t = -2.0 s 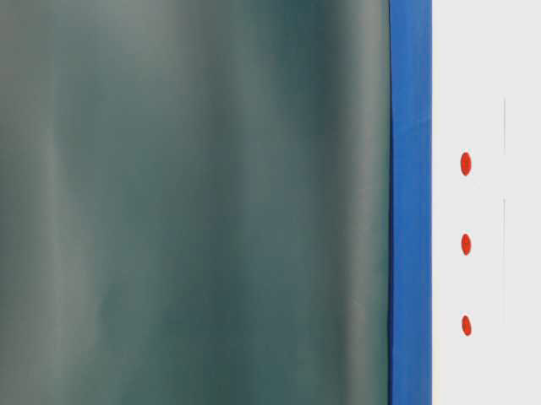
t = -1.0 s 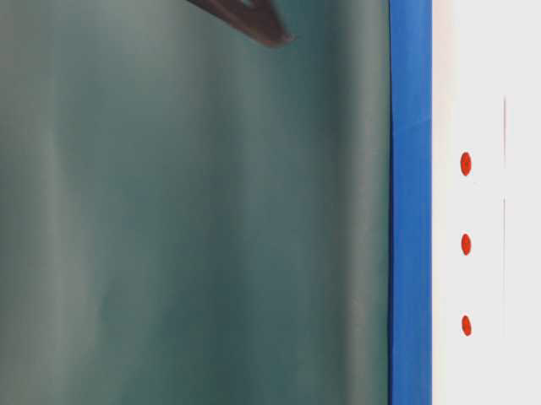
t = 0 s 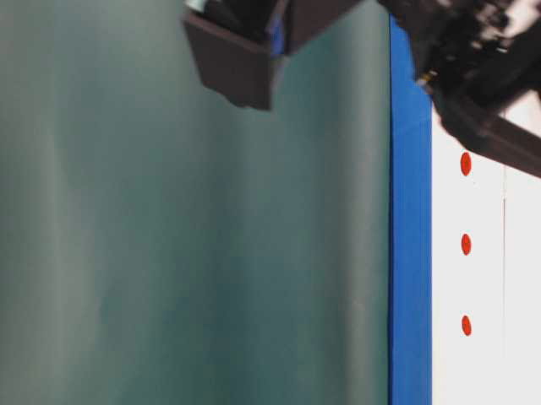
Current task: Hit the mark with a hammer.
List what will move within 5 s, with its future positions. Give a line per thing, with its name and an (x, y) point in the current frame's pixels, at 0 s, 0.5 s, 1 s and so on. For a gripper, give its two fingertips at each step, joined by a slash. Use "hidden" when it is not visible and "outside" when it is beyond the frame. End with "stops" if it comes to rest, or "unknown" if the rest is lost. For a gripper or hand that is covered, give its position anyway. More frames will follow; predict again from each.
wooden mallet: hidden hidden hidden (520, 266) (347, 266) (303, 261) (270, 257) (228, 257) (185, 257) (167, 258) (163, 258)
right gripper: (539, 160)/(539, 175) (539, 194)/(539, 199) (539, 202)/(539, 207) (538, 194)/(501, 207) (380, 200)/(365, 214) (322, 209)/(310, 214) (291, 201)/(280, 207) (248, 211)/(224, 217) (205, 220)/(168, 226) (187, 224)/(146, 230) (183, 225)/(143, 231)

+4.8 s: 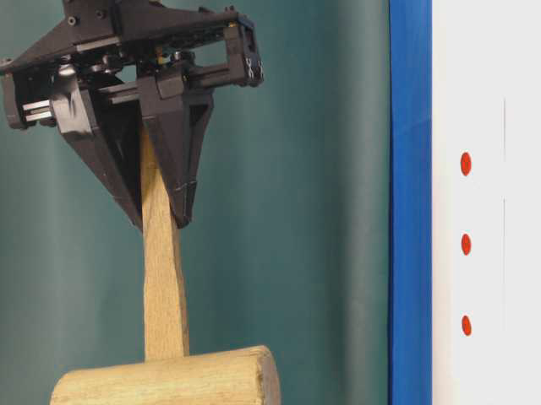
wooden mallet: (163, 258) (163, 258) (167, 255) (171, 251) (180, 249) (196, 251) (211, 252) (219, 253) (218, 253) (221, 252) (238, 242)
right gripper: (183, 225)/(143, 231) (183, 225)/(143, 231) (189, 224)/(148, 229) (194, 223)/(153, 227) (210, 214)/(165, 217) (241, 190)/(188, 196) (262, 174)/(210, 181) (263, 173)/(226, 179) (260, 174)/(236, 181) (259, 174)/(247, 181) (267, 162)/(255, 169)
left gripper: outside outside outside outside (155, 334)/(144, 326) (182, 339)/(167, 324) (203, 345)/(185, 324) (211, 349)/(191, 327) (209, 351)/(190, 327) (203, 356)/(185, 329) (179, 370)/(170, 335)

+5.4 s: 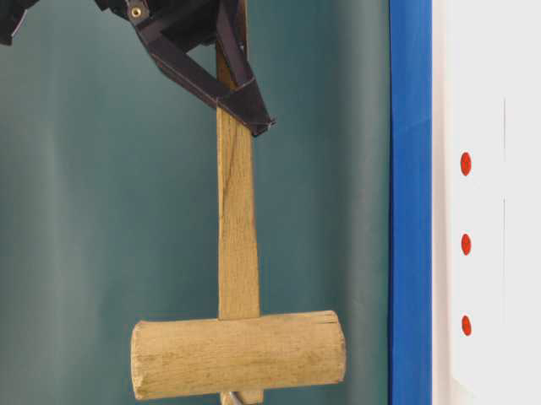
wooden mallet: (238, 218) (247, 216) (241, 204) (396, 215) (344, 211) (359, 195) (373, 179) (380, 160) (382, 139) (385, 118) (349, 137)
right gripper: (268, 126)/(256, 134) (276, 134)/(265, 142) (273, 144)/(262, 151) (441, 139)/(430, 144) (367, 141)/(358, 147) (380, 107)/(371, 113) (394, 72)/(384, 79) (402, 47)/(392, 52) (408, 27)/(398, 30) (414, 7)/(404, 8) (379, 27)/(369, 30)

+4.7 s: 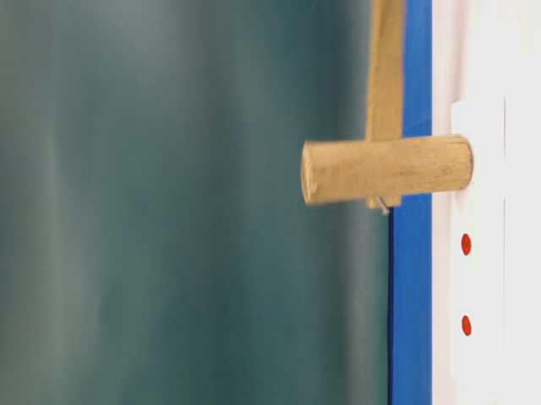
wooden mallet: (385, 110) (327, 153) (268, 196) (248, 220) (254, 232) (256, 236) (258, 236) (255, 236) (249, 235) (243, 235) (243, 235)
right gripper: (416, 0)/(406, 0) (358, 43)/(347, 48) (299, 87)/(288, 95) (279, 118)/(267, 128) (284, 141)/(271, 150) (286, 149)/(273, 159) (287, 149)/(274, 159) (282, 151)/(266, 161) (273, 156)/(253, 165) (263, 160)/(239, 169) (270, 162)/(243, 175)
left gripper: outside outside outside outside outside (234, 348)/(227, 321) (248, 347)/(237, 324) (243, 340)/(240, 325) (222, 330)/(234, 325) (201, 320)/(228, 325) (182, 314)/(252, 328)

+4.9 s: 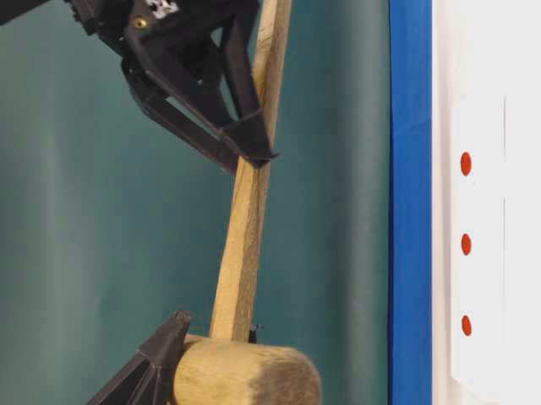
wooden mallet: (245, 235) (235, 237) (233, 239) (235, 238) (245, 224) (246, 207) (313, 224) (391, 249) hidden hidden hidden
right gripper: (268, 161)/(242, 175) (280, 167)/(249, 178) (284, 167)/(261, 180) (285, 166)/(265, 180) (278, 131)/(261, 145) (274, 108)/(258, 122) (338, 102)/(319, 119) (419, 105)/(397, 124) (465, 135)/(451, 150) (511, 165)/(505, 177) (539, 184)/(533, 193)
left gripper: (184, 314)/(254, 328) (173, 314)/(246, 328) (169, 314)/(243, 327) (151, 312)/(250, 325) (151, 366)/(251, 375) outside outside outside outside outside outside

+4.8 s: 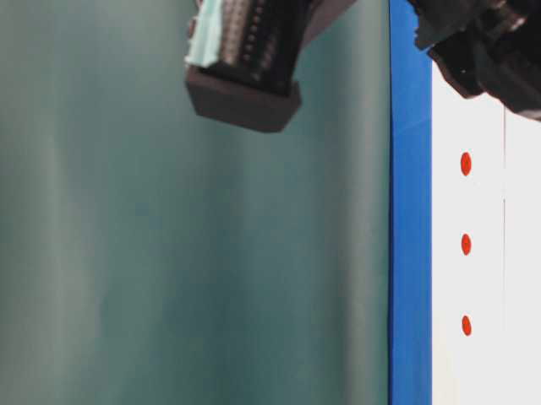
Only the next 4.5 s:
right gripper: (539, 186)/(539, 194) (539, 180)/(517, 192) (539, 174)/(493, 190) (539, 168)/(468, 188) (433, 152)/(382, 159) (317, 79)/(295, 94) outside outside outside outside

